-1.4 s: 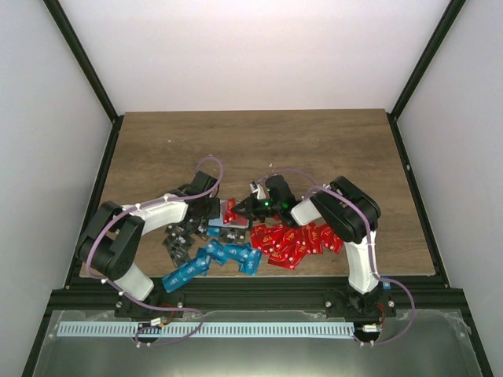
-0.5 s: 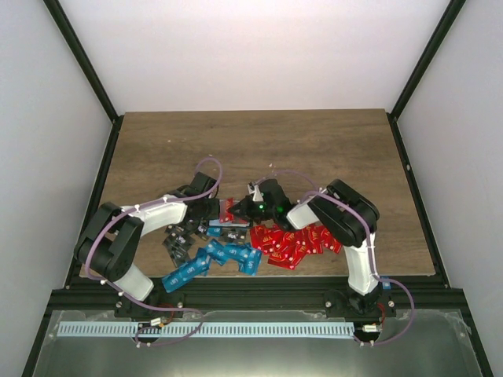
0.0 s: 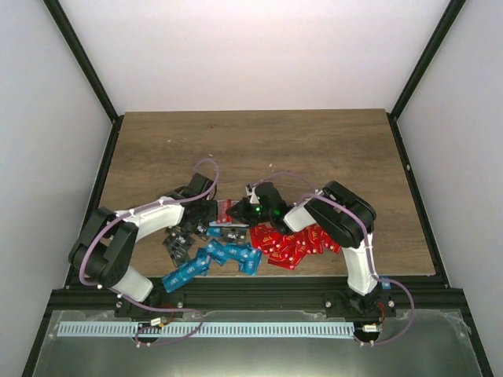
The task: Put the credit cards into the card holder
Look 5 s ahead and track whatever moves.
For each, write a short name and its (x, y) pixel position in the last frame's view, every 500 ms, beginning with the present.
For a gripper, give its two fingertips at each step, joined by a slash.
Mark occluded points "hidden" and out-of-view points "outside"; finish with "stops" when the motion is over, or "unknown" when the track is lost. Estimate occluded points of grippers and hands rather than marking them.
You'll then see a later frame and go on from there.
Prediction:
robot's left gripper: (209, 213)/(212, 213) (206, 215)/(209, 214) (207, 216)/(210, 216) (211, 217)/(213, 216) (212, 216)/(214, 216) (212, 211)/(215, 211) (220, 212)/(223, 212) (219, 214)/(227, 214) (219, 217)/(229, 216) (221, 217)/(229, 216) (227, 213)/(229, 213)
robot's right gripper: (227, 212)/(227, 212) (226, 213)/(233, 216) (227, 214)/(238, 217) (221, 213)/(234, 215) (218, 215)/(237, 216) (223, 212)/(239, 212) (233, 214)/(237, 214) stops

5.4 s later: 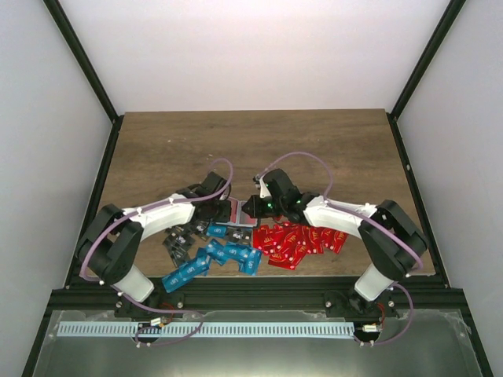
robot's left gripper: (221, 213)/(228, 214) (230, 210)/(238, 211) (262, 220)/(274, 223) (269, 218)/(284, 224) (278, 231)/(290, 240) (279, 235)/(288, 241) (278, 235)/(288, 241) (278, 235)/(286, 240) (280, 240)/(287, 243) (279, 256)/(286, 260) (252, 243)/(265, 249)
robot's right gripper: (243, 208)/(244, 208) (253, 207)/(255, 207) (283, 203)/(287, 204) (295, 223)/(311, 228) (291, 241)/(308, 250) (288, 243)/(301, 253) (288, 241)/(298, 252) (284, 239)/(291, 249) (283, 240)/(289, 247) (289, 235)/(294, 241) (291, 249)/(301, 255)

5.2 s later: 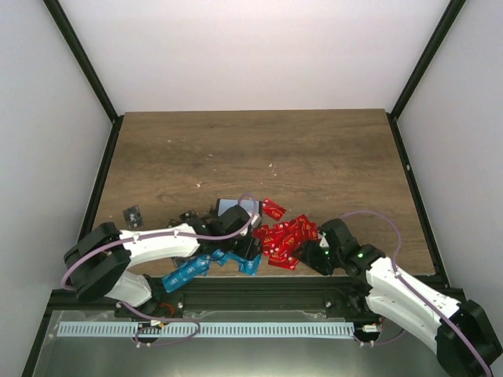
red credit card: (281, 262) (281, 262) (281, 262) (281, 262) (281, 262) (281, 262) (281, 262) (279, 266) (275, 271) (278, 274) (281, 277)
robot's left gripper: (248, 243)/(263, 250) (269, 232)/(285, 248) (275, 235)/(290, 253) (273, 234)/(286, 247) (279, 239)/(287, 248) (272, 247)/(283, 258) (249, 242)/(263, 249) (258, 246)/(269, 253) (264, 258)/(274, 266) (265, 263)/(275, 272) (274, 264)/(279, 269)
robot's right gripper: (293, 255)/(306, 263) (305, 232)/(323, 244) (312, 224)/(331, 237) (310, 226)/(329, 238) (306, 230)/(324, 241) (295, 233)/(310, 242) (280, 224)/(292, 228) (273, 246)/(283, 247) (279, 264)/(289, 266) (285, 261)/(297, 264) (291, 279)/(303, 282)

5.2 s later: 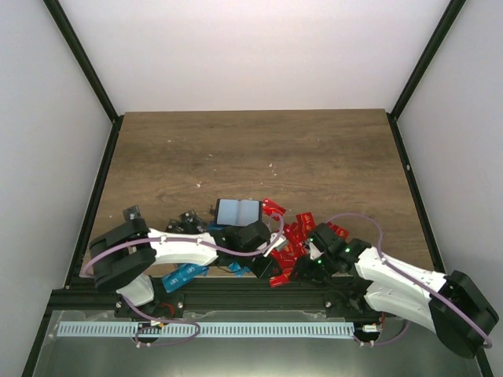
red credit card: (282, 278) (281, 279) (282, 272) (279, 248) (264, 230) (256, 237) (257, 232) (255, 206) (254, 199) (252, 194) (246, 201)
robot's left gripper: (276, 268)/(281, 273) (277, 272)/(282, 277) (277, 270)/(282, 275) (266, 236)/(272, 241) (249, 207)/(257, 217) (257, 224)/(259, 231) (263, 222)/(263, 223) (255, 194)/(255, 194) (254, 189)/(254, 189) (247, 189)/(253, 192) (224, 200)/(234, 200)
robot's right gripper: (289, 279)/(301, 283) (287, 279)/(294, 282) (289, 278)/(290, 278) (288, 257)/(288, 257) (271, 236)/(271, 236) (268, 245)/(268, 245) (264, 243)/(271, 231) (259, 223)/(263, 220) (258, 209)/(258, 207) (254, 200)/(254, 200) (250, 206)/(250, 206)

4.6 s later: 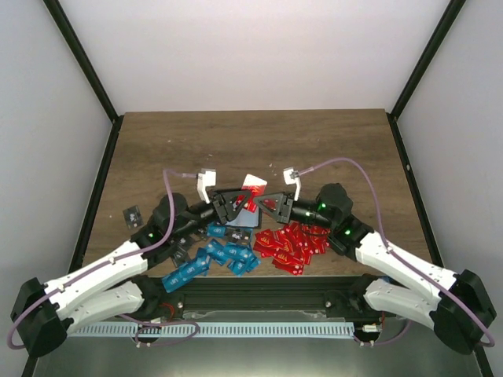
red credit card: (251, 193) (245, 203) (244, 204) (244, 207) (243, 208) (242, 207) (242, 209) stops
robot's left gripper: (243, 190)/(251, 193) (224, 204)/(232, 204) (223, 208)/(224, 208) (221, 211)/(222, 211) (220, 213)/(220, 213) (216, 214)/(217, 214) stops
robot's right gripper: (255, 198)/(255, 198) (248, 207)/(248, 207) (245, 207)/(245, 207) (247, 210)/(247, 210) (245, 211)/(245, 211) (244, 210)/(244, 210) (245, 212)/(245, 212) (242, 216)/(242, 216) (244, 215)/(244, 216) (244, 211)/(245, 211) (243, 215)/(243, 215)

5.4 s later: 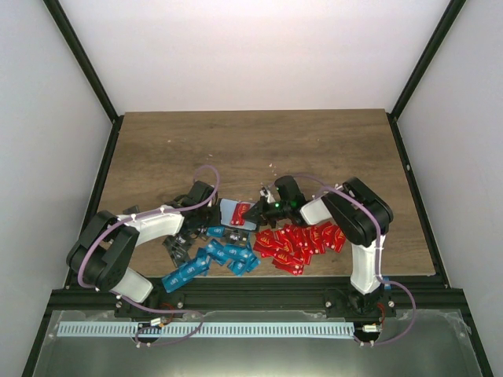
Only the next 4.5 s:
robot's left gripper: (217, 217)/(217, 217) (217, 217)/(218, 217) (218, 217)/(218, 217) (218, 216)/(219, 216) (218, 216)/(218, 216) (220, 204)/(220, 204) (228, 205)/(228, 205) stops

